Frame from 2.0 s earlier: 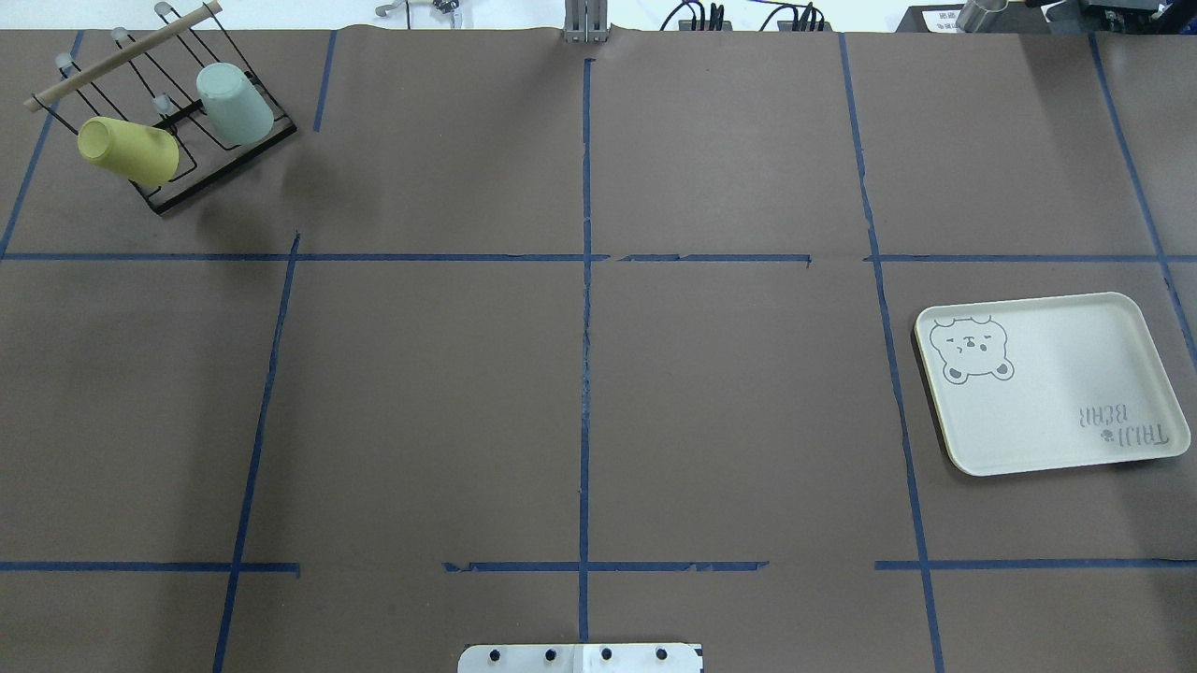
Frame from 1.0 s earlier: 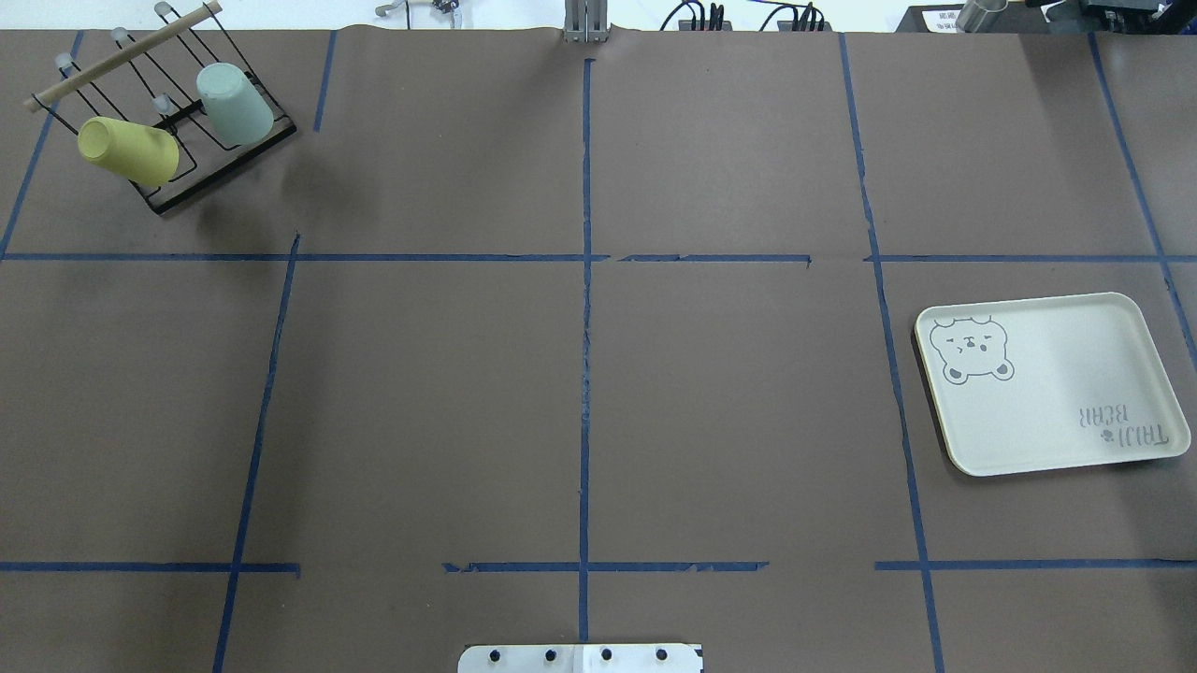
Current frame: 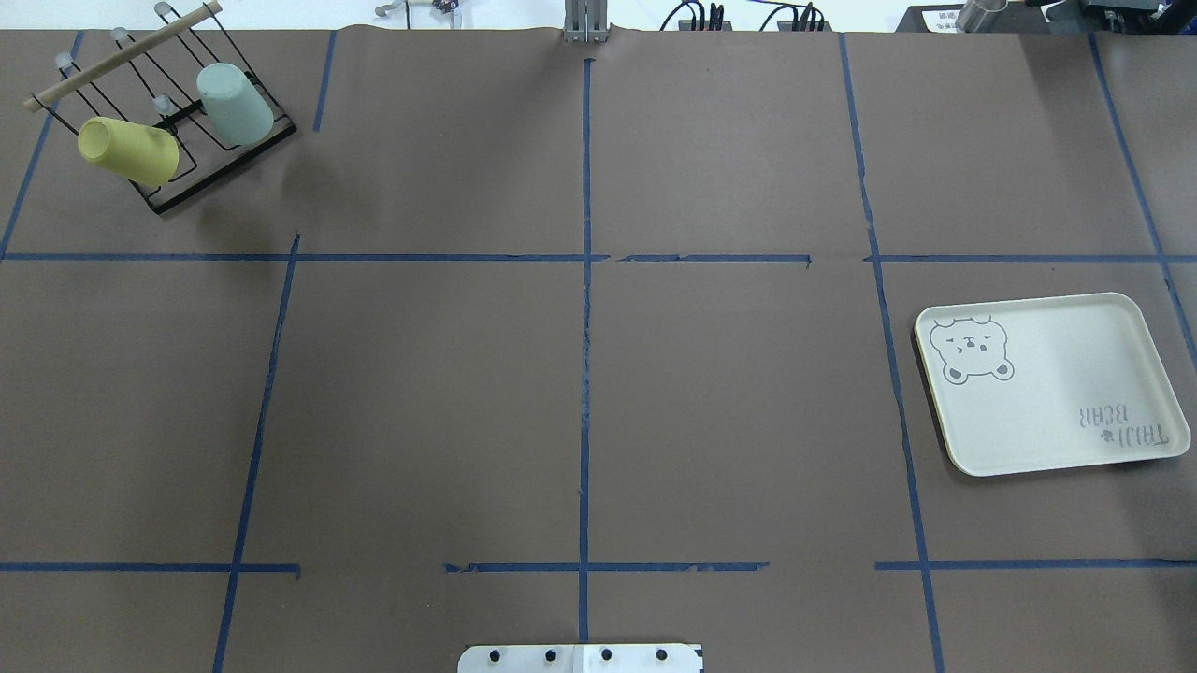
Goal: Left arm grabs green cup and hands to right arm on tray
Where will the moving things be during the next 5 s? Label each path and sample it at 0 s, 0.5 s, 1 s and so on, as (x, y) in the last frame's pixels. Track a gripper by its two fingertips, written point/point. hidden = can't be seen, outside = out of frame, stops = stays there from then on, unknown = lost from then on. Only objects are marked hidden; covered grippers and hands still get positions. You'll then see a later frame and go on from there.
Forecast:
pale green cup: (234, 103) (234, 103) (234, 103) (234, 103) (234, 103) (236, 105) (237, 107) (231, 95) (193, 60) (169, 71) (235, 115)
robot's left gripper: outside (1, 59)/(79, 68) (137, 56)/(212, 68) (204, 85)/(273, 99) (198, 90)/(267, 106) (196, 86)/(265, 102) (198, 84)/(268, 99) (211, 83)/(261, 94) (165, 34)/(221, 42) (129, 49)/(191, 49) (203, 104)/(253, 85)

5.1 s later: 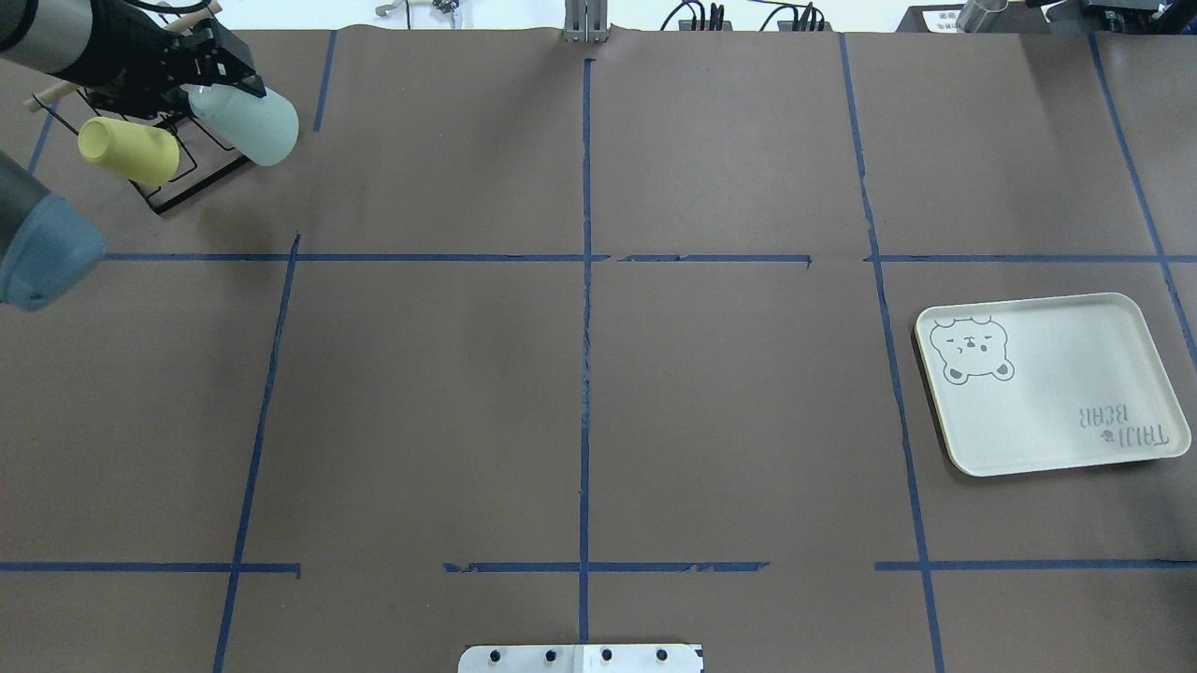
pale green cup: (245, 122) (322, 170) (397, 218) (432, 258) (466, 297) (497, 331) (513, 341) (530, 350) (536, 354) stops
robot's left gripper: (216, 111)/(264, 90) (307, 173)/(342, 139) (372, 220)/(396, 180) (418, 263)/(433, 223) (457, 296)/(463, 249) (493, 345)/(486, 298) (510, 368)/(504, 322) (525, 363)/(521, 318) stops
robot's right gripper: outside (1019, 252)/(1075, 250) (846, 234)/(890, 250) (739, 241)/(767, 273) (689, 263)/(699, 305) (669, 284)/(662, 329) (640, 282)/(633, 328) (607, 286)/(606, 333) (573, 278)/(578, 327) (550, 277)/(560, 327) (537, 296)/(543, 321)

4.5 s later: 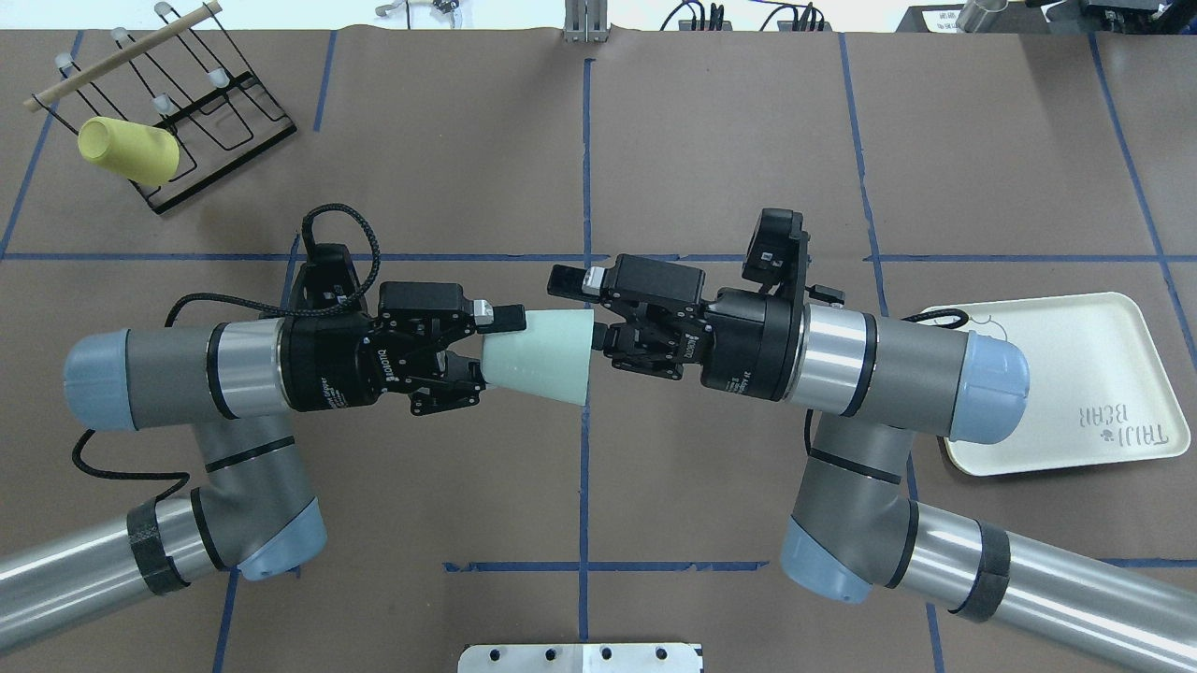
pale green cup: (539, 355) (539, 355) (540, 354) (541, 352) (542, 348) (544, 348) (558, 341) (598, 321) (701, 308) (837, 295) (1067, 281)
robot's left gripper: (532, 365)/(528, 319) (534, 364)/(530, 318) (533, 364)/(529, 319) (533, 365)/(529, 319) (529, 367)/(523, 311) (520, 318)/(519, 249) (469, 237)/(492, 171) (365, 232)/(424, 195) (252, 236)/(330, 232) (64, 238)/(147, 256) outside
robot's right gripper: (550, 278)/(560, 327) (536, 297)/(543, 320) (537, 309)/(540, 320) (539, 314)/(541, 324) (538, 322)/(539, 325) (539, 324)/(539, 326) (548, 323)/(549, 325) (568, 296)/(571, 298) (637, 308)/(640, 309) (791, 287)/(795, 287) (1031, 280)/(1034, 280)

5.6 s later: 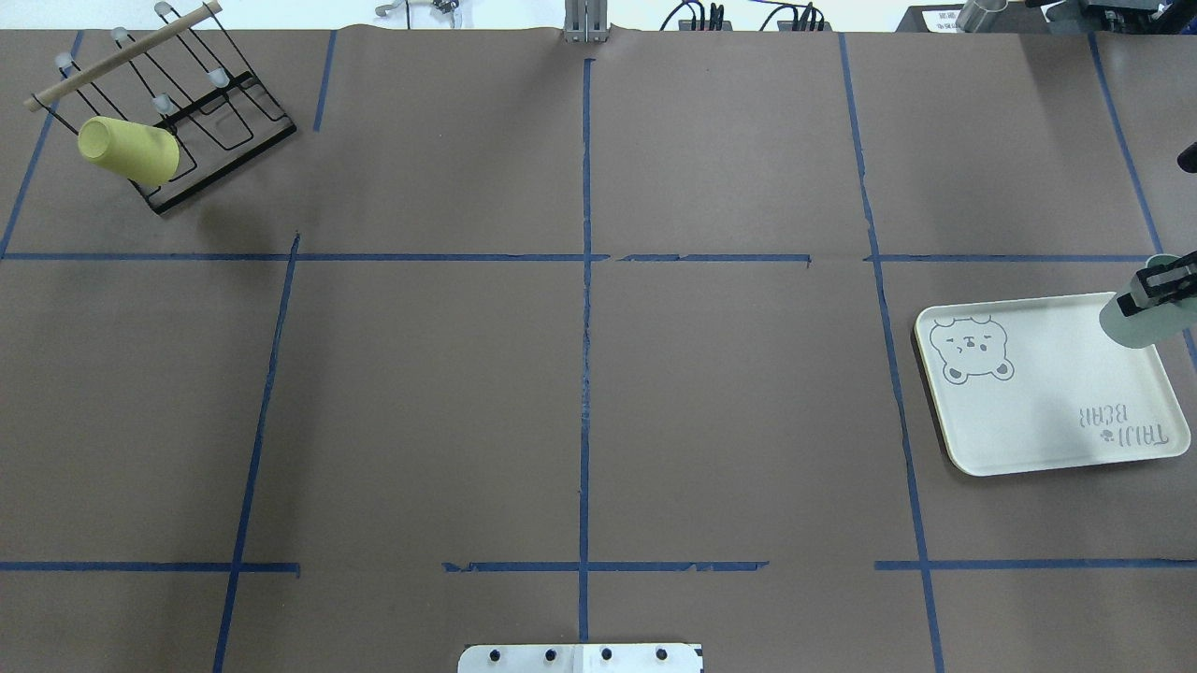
pale green cup: (1150, 303) (1105, 323) (1091, 335) (1082, 347) (1072, 358) stops
robot's right gripper: (1121, 309)/(1124, 308) (1073, 326)/(1077, 326) (1040, 360)/(1043, 359) (1024, 362)/(1055, 360) (1053, 356)/(1122, 346) (1181, 345)/outside outside outside stops

